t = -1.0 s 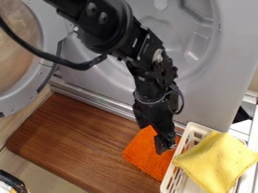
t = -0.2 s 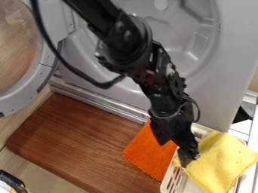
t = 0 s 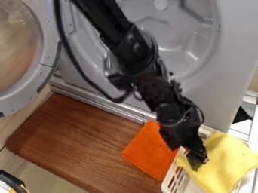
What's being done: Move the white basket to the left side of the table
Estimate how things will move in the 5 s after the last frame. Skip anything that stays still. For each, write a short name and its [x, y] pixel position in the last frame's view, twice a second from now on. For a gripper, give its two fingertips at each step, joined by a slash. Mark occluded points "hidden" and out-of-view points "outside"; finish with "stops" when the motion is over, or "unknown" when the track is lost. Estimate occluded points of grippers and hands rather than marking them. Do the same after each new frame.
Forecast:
white plastic basket: [206, 167] [205, 167] [204, 171] [197, 166] [169, 148] [123, 135] [97, 135] [91, 140] [94, 141] [100, 144] [101, 144]
yellow cloth: [219, 163] [216, 164] [212, 168] [207, 164] [181, 144] [133, 130] [105, 130] [99, 135] [102, 136] [105, 138] [106, 139]
black robot gripper: [173, 149]/[195, 170] [174, 161]/[186, 172] [178, 165]/[183, 170] [173, 156]/[177, 161] [146, 135]/[150, 140] [103, 122]/[106, 126] [77, 123]/[81, 127] [70, 128]/[76, 134] [66, 124]/[86, 138] [65, 117]/[88, 134] [60, 113]/[83, 132]

